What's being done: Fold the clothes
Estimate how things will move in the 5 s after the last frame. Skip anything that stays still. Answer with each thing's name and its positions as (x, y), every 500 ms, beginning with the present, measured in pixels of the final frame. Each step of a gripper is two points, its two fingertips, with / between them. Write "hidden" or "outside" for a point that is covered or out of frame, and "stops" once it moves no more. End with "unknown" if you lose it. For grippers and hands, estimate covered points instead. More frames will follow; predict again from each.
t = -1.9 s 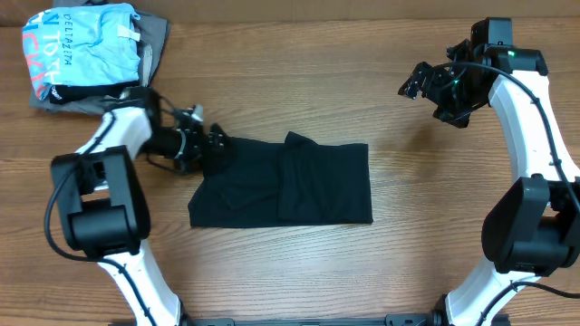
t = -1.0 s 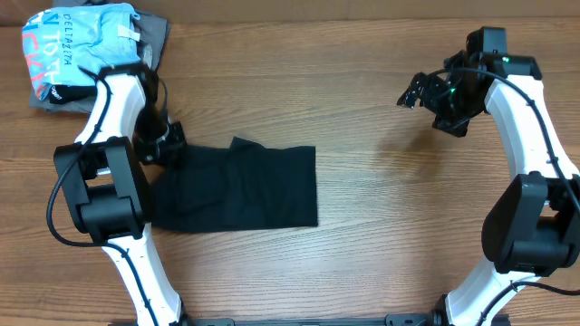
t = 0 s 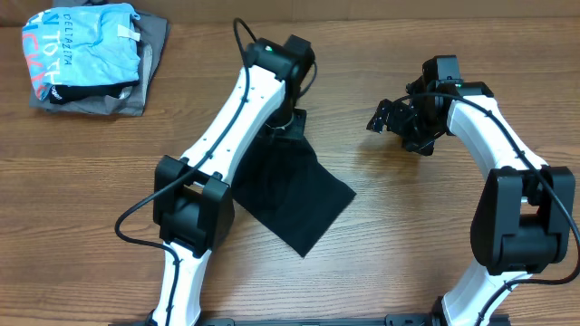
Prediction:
black garment: (286, 188) (295, 196) (238, 166) (222, 153) (232, 151) (237, 152) (237, 152) (242, 151) (249, 150) (256, 149) (259, 147)
robot's left gripper: (278, 146)/(280, 146) (281, 148)/(281, 148) (178, 119)/(178, 119) (222, 116)/(225, 115) (247, 140)/(267, 139) (243, 128)/(268, 129) (223, 124)/(250, 124) (246, 125)/(258, 124) (266, 113)/(267, 113) (292, 111)/(294, 111) (313, 153)/(321, 153)

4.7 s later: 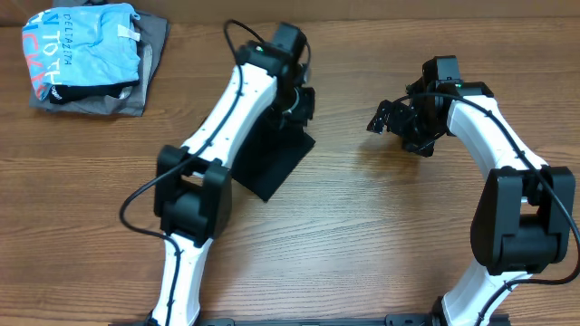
robot's left gripper: (300, 122)/(305, 121) (308, 150)/(339, 153) (256, 91)/(299, 95) (214, 98)/(253, 98) (226, 96)/(259, 107) (244, 112)/(244, 112) (235, 97)/(253, 108) (236, 91)/(249, 99) (240, 97)/(256, 109) (237, 92)/(253, 105) (252, 116)/(252, 116)

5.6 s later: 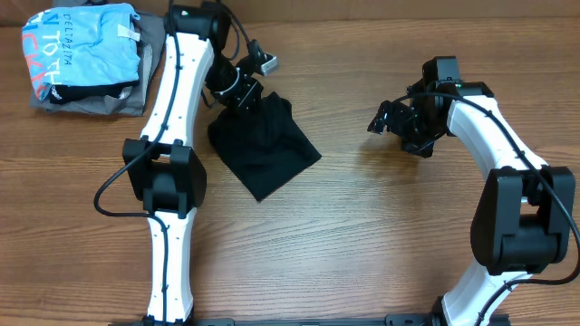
black garment: (263, 145) (264, 150) (264, 155) (265, 158) (265, 158) (265, 158) (265, 158) (268, 159) (282, 167) stops
robot's left gripper: (262, 114)/(262, 114) (256, 136)/(256, 136) (251, 183)/(258, 183) (270, 213)/(289, 214) (273, 150)/(293, 158) (274, 153)/(294, 163) (290, 157)/(299, 162) (298, 159)/(298, 159) (310, 172)/(316, 175) (307, 169)/(338, 186) (286, 108)/(321, 125)

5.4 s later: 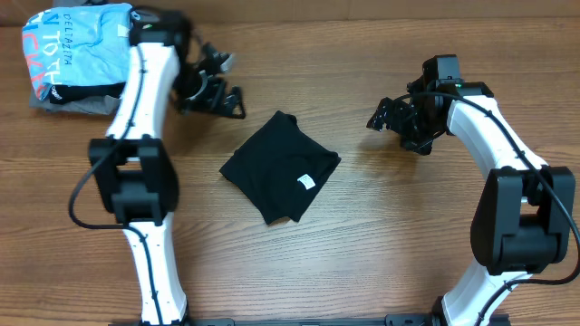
black garment: (282, 167) (284, 166) (286, 166) (283, 158) (250, 103) (208, 58) (149, 33) (109, 32) (94, 34) (87, 36) (83, 40)
robot's left gripper: (212, 112)/(244, 115) (227, 140)/(251, 142) (255, 152)/(275, 156) (268, 150)/(270, 151) (234, 91)/(236, 92) (193, 30)/(196, 31) (126, 9)/(128, 8) (70, 19)/(72, 18) (44, 19)/(52, 15) (26, 54)/(49, 42) (20, 43)/(48, 28)
robot's right gripper: (368, 126)/(400, 143) (368, 125)/(400, 142) (368, 125)/(400, 143) (369, 128)/(400, 145) (369, 130)/(400, 147) (369, 132)/(401, 149) (369, 132)/(401, 149) (369, 132)/(401, 149) (369, 136)/(401, 153) (370, 140)/(401, 157) (370, 143)/(402, 160)

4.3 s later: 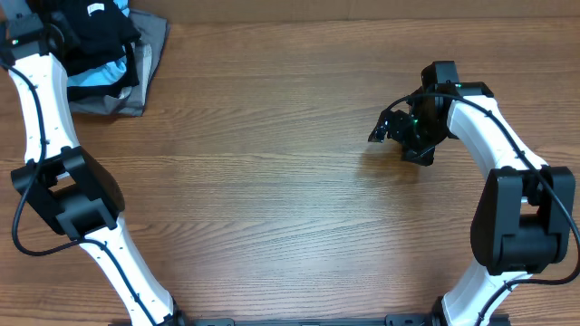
black garment: (89, 34) (83, 40) (83, 40) (74, 43) (70, 43) (67, 43) (76, 42) (79, 41) (86, 41) (84, 43) (85, 47)
robot's left gripper: (38, 40)/(51, 34) (14, 60)/(46, 43) (30, 7)/(30, 7) (46, 46)/(46, 46) (42, 8)/(43, 8) (95, 28)/(95, 28) (127, 50)/(127, 50) (119, 24)/(122, 24) (62, 1)/outside (53, 41)/(62, 37) (13, 16)/outside
robot's right gripper: (370, 140)/(401, 157) (370, 142)/(402, 159) (370, 141)/(402, 159) (370, 142)/(402, 161) (370, 142)/(402, 161) (370, 140)/(401, 158) (370, 137)/(401, 156) (370, 137)/(401, 156) (370, 137)/(401, 156) (372, 140)/(399, 157) (382, 119)/(412, 136)

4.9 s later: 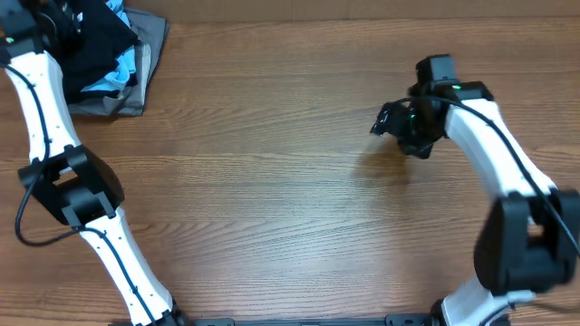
robot's left gripper: (22, 25)/(60, 4) outside (47, 34)/(91, 4) (47, 34)/(91, 5) (47, 34)/(91, 5) (47, 34)/(91, 5) (47, 34)/(91, 5) (47, 34)/(91, 5) (47, 34)/(91, 5) (47, 34)/(91, 5) (80, 45)/(128, 19)
robot's right gripper: (374, 130)/(402, 146) (422, 130)/(458, 147) (482, 160)/(527, 196) (479, 173)/(526, 209) (462, 165)/(506, 196) (431, 173)/(472, 183) (420, 181)/(461, 185) (412, 186)/(458, 182) stops

